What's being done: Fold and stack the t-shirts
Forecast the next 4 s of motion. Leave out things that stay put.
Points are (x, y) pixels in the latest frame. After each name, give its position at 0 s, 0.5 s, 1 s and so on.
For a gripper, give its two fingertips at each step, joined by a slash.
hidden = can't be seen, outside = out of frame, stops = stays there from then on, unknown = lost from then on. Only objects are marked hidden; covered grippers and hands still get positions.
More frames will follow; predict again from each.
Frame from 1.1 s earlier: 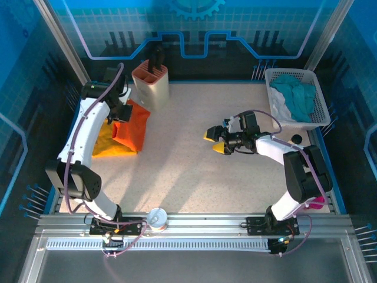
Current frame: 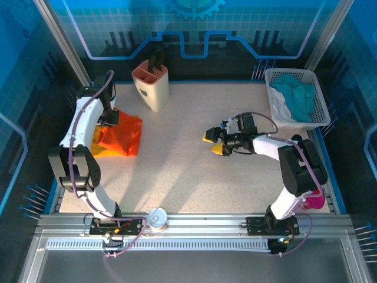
robot's left gripper: (106, 125)/(107, 126) (99, 127)/(100, 127) (83, 130)/(105, 131) (97, 121)/(119, 119) (117, 137)/(137, 135) (119, 133)/(138, 131) stops
robot's right gripper: (203, 139)/(211, 149) (203, 141)/(211, 151) (204, 143)/(212, 153) (207, 135)/(219, 143) (232, 131)/(252, 132) (243, 144)/(263, 140) (243, 135)/(262, 131) stops

